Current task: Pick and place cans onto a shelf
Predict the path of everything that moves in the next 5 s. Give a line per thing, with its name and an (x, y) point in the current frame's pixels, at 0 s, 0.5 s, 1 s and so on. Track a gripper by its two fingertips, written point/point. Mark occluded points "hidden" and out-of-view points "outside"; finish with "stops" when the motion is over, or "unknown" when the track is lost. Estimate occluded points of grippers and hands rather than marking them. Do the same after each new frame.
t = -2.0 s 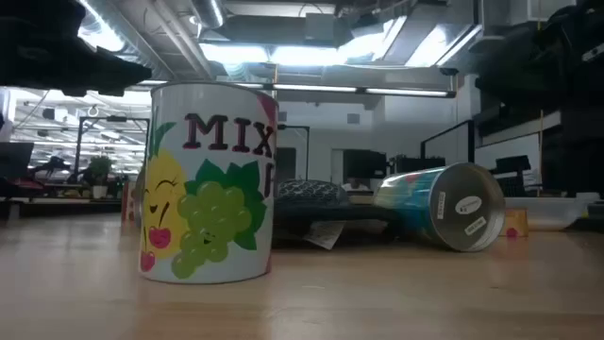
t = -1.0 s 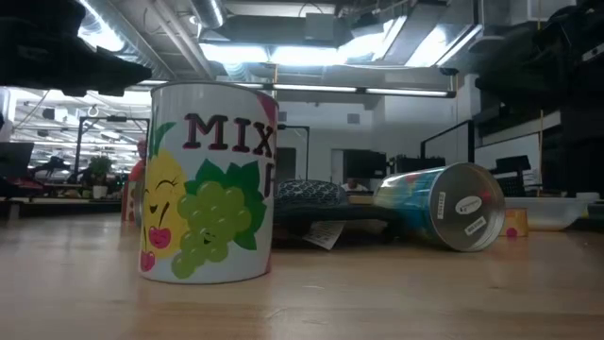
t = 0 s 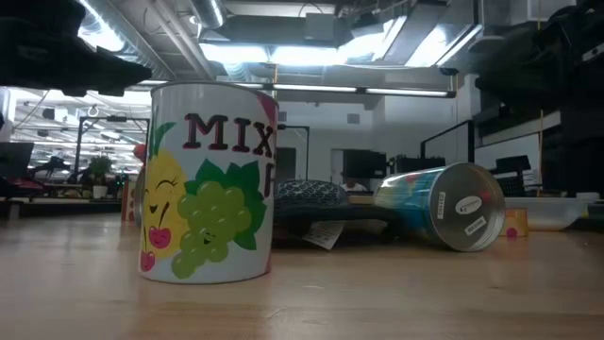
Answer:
robot's left gripper: (149, 72)/(143, 70) (150, 66)/(143, 64) (148, 24)/(142, 17) (147, 11)/outside (168, 5)/outside outside (292, 45)/(291, 32) (293, 126)/(293, 113) (250, 173)/(247, 164) (238, 177)/(233, 169) (231, 190)/(226, 182)

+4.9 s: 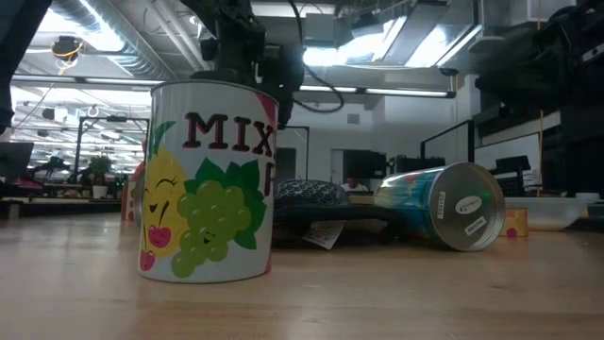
green oranges can: (177, 196) (159, 196) (147, 196) (144, 196) (142, 195) hidden (301, 152) (321, 154) (328, 160) (319, 166) (313, 169)
robot's left gripper: (234, 183)/(229, 175) (214, 195)/(208, 186) (206, 192)/(203, 187) (203, 190)/(202, 189) (215, 181)/(215, 181) (287, 127)/(287, 127) (336, 105)/(336, 105) (367, 96)/(367, 96) (364, 114)/(364, 114) (356, 124)/(357, 123) (340, 134)/(342, 132)

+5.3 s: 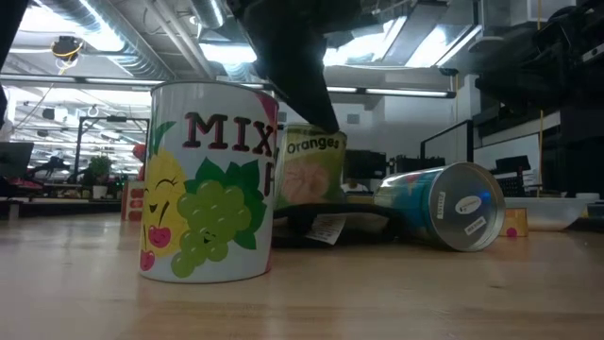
green oranges can: (311, 171) (314, 169) (332, 142) (349, 120) (337, 143) (326, 165) (324, 173) (322, 173) stops
robot's left gripper: (326, 141)/(327, 139) (322, 142)/(322, 142) (356, 88)/(356, 88) (364, 77)/(364, 77) (344, 101)/(344, 101) (340, 136)/(340, 136) (337, 145)/(337, 145) (333, 146)/(333, 146) (331, 147)/(331, 147) (330, 147)/(332, 147) (336, 140)/(339, 141)

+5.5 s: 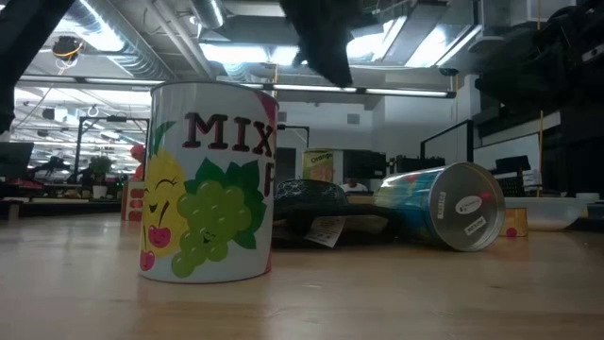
white mixed fruit can: (209, 182) (209, 182) (209, 182) (209, 182) (209, 182) (209, 182) (209, 182) (209, 182) (209, 182) (222, 182) (238, 182)
robot's left gripper: (347, 82)/(351, 80) (309, 4)/outside outside outside outside outside outside outside outside (115, 6)/(116, 5) (286, 18)/(286, 18)

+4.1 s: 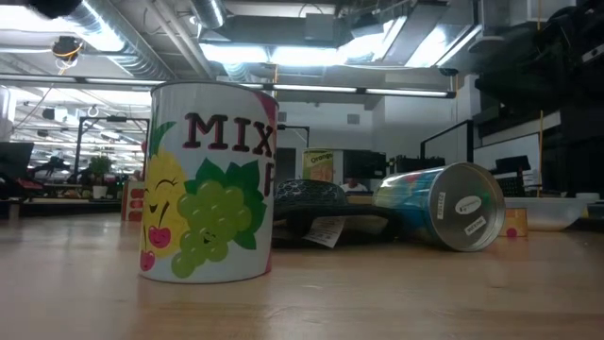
white mixed fruit can: (209, 182) (225, 182) (238, 182) stops
robot's left gripper: outside (175, 9)/(175, 9) (294, 23)/(294, 23) (282, 78)/(282, 78) (270, 118)/(270, 118) (268, 138)/(268, 138) (268, 142)/(268, 142) (267, 148)/(267, 148) (269, 148)/(269, 148) (270, 147)/(270, 148) (281, 144)/(281, 145)

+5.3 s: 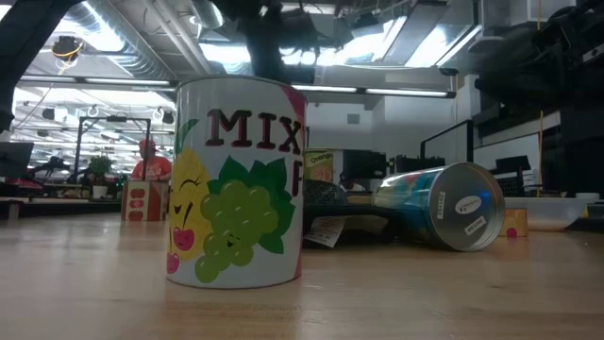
blue can: (440, 206) (440, 206) (440, 206) (440, 206) (440, 206) (440, 206) (440, 206) (440, 206) (440, 206) (443, 206) (425, 205)
dark patterned oven mitt: (321, 211) (321, 211) (321, 211) (321, 211) (321, 211) (321, 211) (321, 211) (321, 211) (321, 211) (318, 211) (305, 211)
robot's left gripper: (287, 134)/(288, 134) (295, 75)/(295, 75) (253, 32)/(253, 31) (232, 73)/(231, 72) (223, 95)/(223, 94) (220, 86)/(219, 85) stops
robot's right gripper: (484, 78)/(476, 84) (485, 73)/(475, 81) (494, 23)/(475, 44) (447, 25)/(434, 47) (400, 54)/(389, 77) (382, 112)/(373, 132) (390, 152)/(382, 170) (406, 162)/(396, 181) (408, 165)/(399, 181) (418, 172)/(408, 189) (417, 175)/(411, 185)

